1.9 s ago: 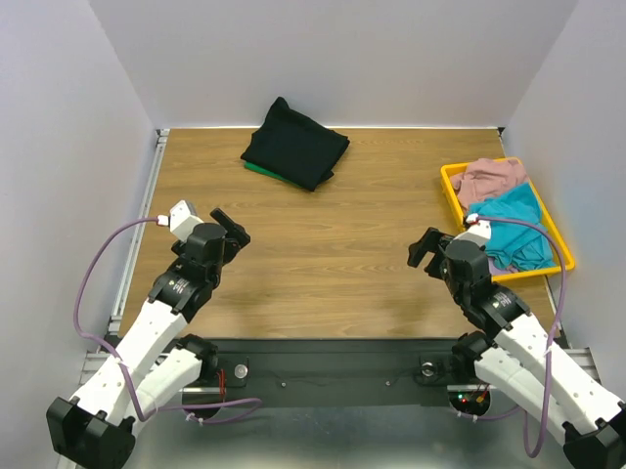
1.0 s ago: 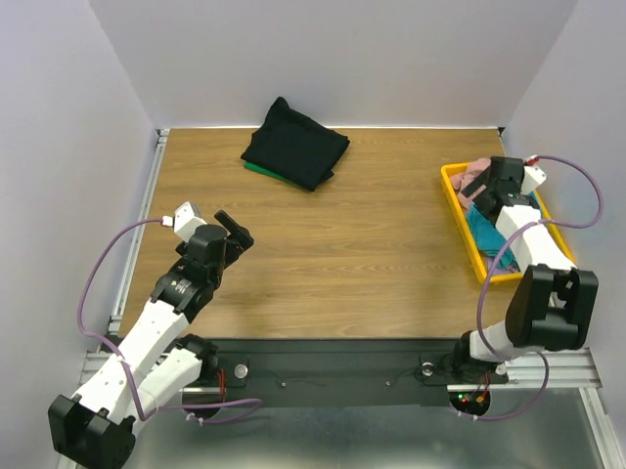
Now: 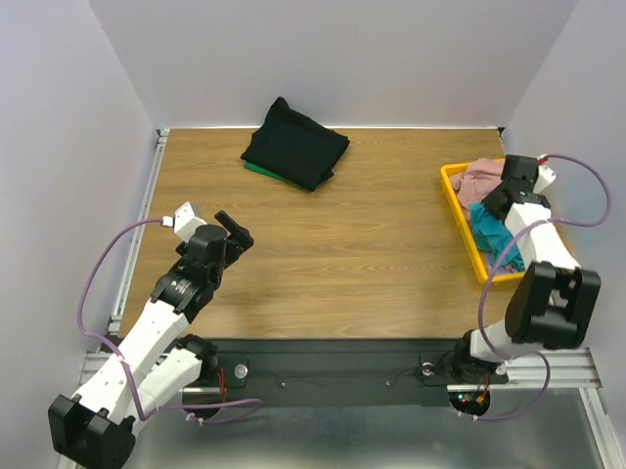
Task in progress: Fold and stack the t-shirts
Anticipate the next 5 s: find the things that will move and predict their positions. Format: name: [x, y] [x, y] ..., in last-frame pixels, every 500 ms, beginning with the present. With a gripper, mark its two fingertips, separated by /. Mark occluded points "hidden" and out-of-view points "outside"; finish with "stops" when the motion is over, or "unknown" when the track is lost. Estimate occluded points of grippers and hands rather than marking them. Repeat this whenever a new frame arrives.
turquoise t-shirt: [509, 229] [509, 207] [450, 176] [304, 191] [309, 236] [319, 246] [319, 246] [319, 246] [319, 246] [314, 248] [311, 249]
robot's left gripper: [219, 251]/[245, 230] [219, 251]/[245, 230] [219, 251]/[245, 230] [219, 251]/[245, 231] [218, 253]/[244, 232] [233, 264]/[259, 245] [243, 264]/[269, 246] [245, 268]/[271, 251] [261, 267]/[273, 260] [261, 249]/[261, 249] [257, 248]/[257, 248]
robot's right gripper: [493, 208]/[493, 208] [532, 157]/[532, 157] [450, 126]/[450, 126] [301, 159]/[301, 159] [381, 230]/[415, 233] [331, 220]/[357, 225] [324, 226]/[348, 229] [323, 226]/[346, 228] [333, 243]/[359, 246] [356, 252]/[386, 257] [371, 256]/[397, 262]

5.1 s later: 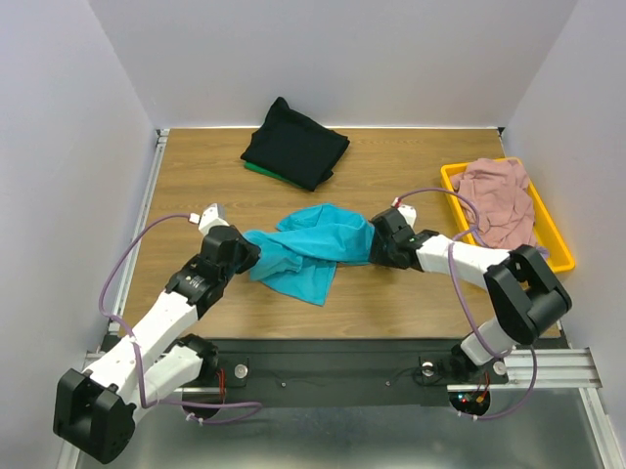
turquoise t-shirt: [311, 249] [296, 237] [324, 202] [325, 228] [317, 236] stops
robot's left gripper: [257, 247]/[257, 247] [250, 205]/[250, 205] [207, 171]/[207, 171] [202, 177]/[202, 177] [243, 173]/[244, 173] [227, 192]/[255, 175] [220, 273]/[245, 251] [234, 286]/[249, 271] [244, 282]/[244, 282] [243, 274]/[243, 274] [241, 271]/[241, 271]
robot's right gripper: [373, 257]/[390, 260] [379, 217]/[379, 217] [437, 153]/[437, 153] [437, 168]/[437, 168] [385, 186]/[385, 186] [377, 173]/[408, 179] [401, 236]/[428, 250] [401, 241]/[427, 257] [403, 241]/[430, 257] [398, 271]/[424, 289] [402, 296]/[420, 309]

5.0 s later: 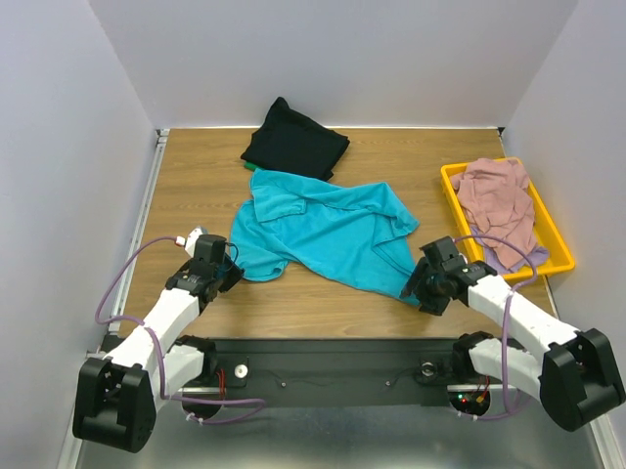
turquoise t-shirt: [321, 234] [321, 234] [321, 230] [318, 215] [311, 225] [311, 249] [310, 264] stops
robot's left gripper: [241, 271]/[241, 271] [241, 271]/[241, 271] [236, 253]/[236, 253] [189, 183]/[189, 183] [89, 179]/[89, 179] [100, 149]/[100, 149] [228, 172]/[241, 165] [205, 168]/[233, 149] [218, 208]/[246, 192] [234, 201]/[259, 187] [235, 190]/[260, 176]
robot's right gripper: [402, 296]/[420, 309] [405, 292]/[414, 299] [411, 272]/[411, 272] [443, 190]/[443, 190] [495, 162]/[495, 162] [486, 168]/[486, 168] [410, 212]/[433, 224] [396, 194]/[425, 208] [378, 206]/[406, 215] [373, 194]/[400, 201] [374, 191]/[402, 196]

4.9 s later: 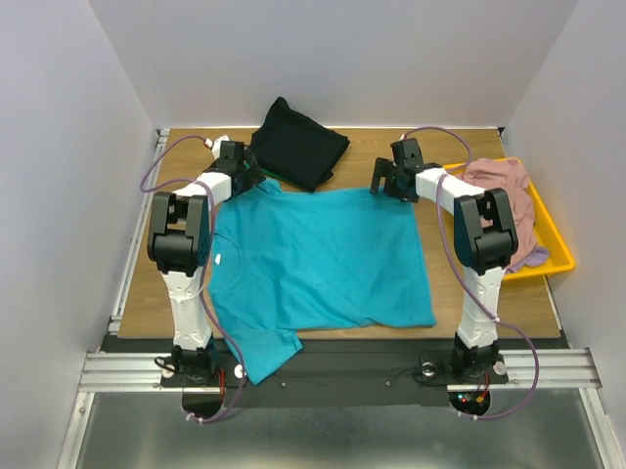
turquoise t-shirt: [309, 264] [309, 259] [309, 258] [309, 258] [309, 258] [310, 258] [311, 259] [311, 259] [312, 258] [312, 256] [316, 252]
robot's left gripper: [235, 191]/[260, 177] [232, 190]/[257, 176] [254, 237]/[284, 223] [267, 335]/[300, 331] [261, 360]/[285, 358] [274, 365]/[274, 365] [273, 357]/[273, 357] [271, 350]/[271, 350] [269, 344]/[269, 344] [267, 338]/[267, 338] [272, 307]/[272, 307]
robot's right gripper: [374, 192]/[402, 198] [377, 191]/[404, 197] [396, 206]/[424, 217] [399, 214]/[428, 225] [399, 216]/[428, 227] [407, 228]/[435, 243] [414, 285]/[441, 305] [412, 309]/[437, 330] [423, 314]/[426, 316] [430, 307]/[431, 307] [424, 298]/[425, 299]

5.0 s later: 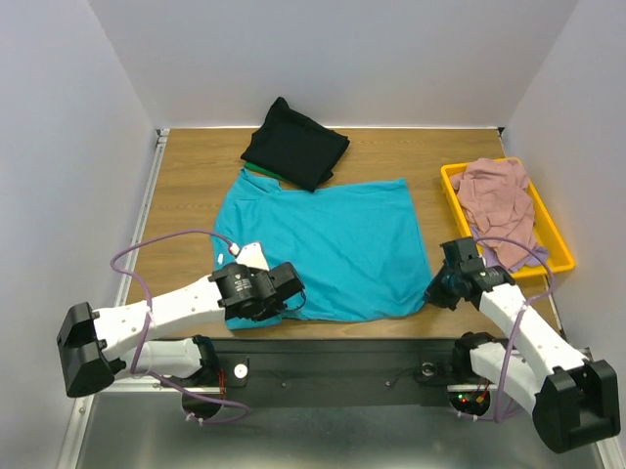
turquoise t-shirt: [316, 252] [316, 241] [315, 237] [315, 237] [315, 237] [313, 235] [308, 235] [306, 235] [305, 235] [315, 246] [323, 261]
robot's left gripper: [272, 307]/[272, 307] [261, 269]/[261, 269] [255, 246]/[255, 246] [234, 228]/[260, 216] [237, 255]/[264, 241] [237, 272]/[263, 256] [225, 278]/[250, 260] [239, 269]/[264, 250] [243, 276]/[267, 258] [244, 280]/[268, 262] [242, 299]/[266, 278]
robot's right gripper: [424, 298]/[425, 299] [421, 274]/[421, 274] [416, 255]/[417, 256] [407, 232]/[420, 239] [391, 229]/[419, 241] [384, 229]/[410, 241] [385, 217]/[412, 229] [370, 240]/[396, 250] [378, 243]/[405, 256] [394, 262]/[420, 278] [400, 282]/[425, 301]

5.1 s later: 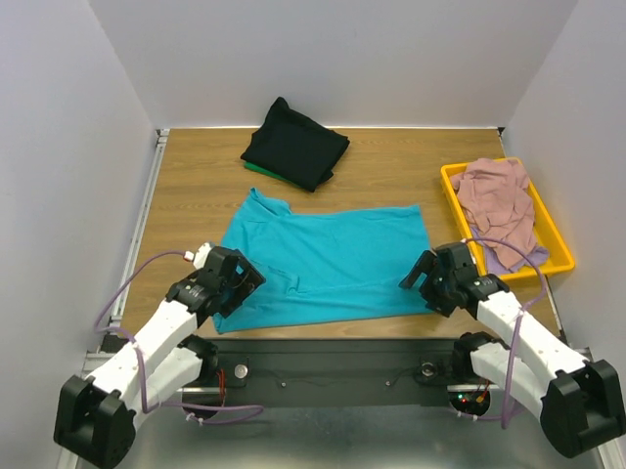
turquoise t-shirt: [324, 265] [324, 266] [324, 267] [324, 267] [324, 267] [324, 266] [324, 267] [324, 265] [327, 267] [329, 277] [329, 280]
robot's left gripper: [240, 301]/[263, 278] [235, 236]/[262, 215] [237, 192]/[260, 180] [252, 188]/[267, 181] [261, 188]/[261, 188] [258, 183]/[258, 183] [260, 189]/[260, 189] [258, 188]/[258, 188] [259, 201]/[259, 201] [257, 231]/[257, 231] [253, 257]/[253, 257]
robot's right gripper: [401, 285]/[427, 305] [405, 231]/[432, 249] [398, 220]/[428, 235] [395, 224]/[425, 237] [395, 222]/[424, 235] [396, 194]/[425, 207] [399, 204]/[417, 212] [406, 205]/[406, 205] [411, 208]/[411, 208] [417, 226]/[417, 226] [416, 239]/[416, 239]

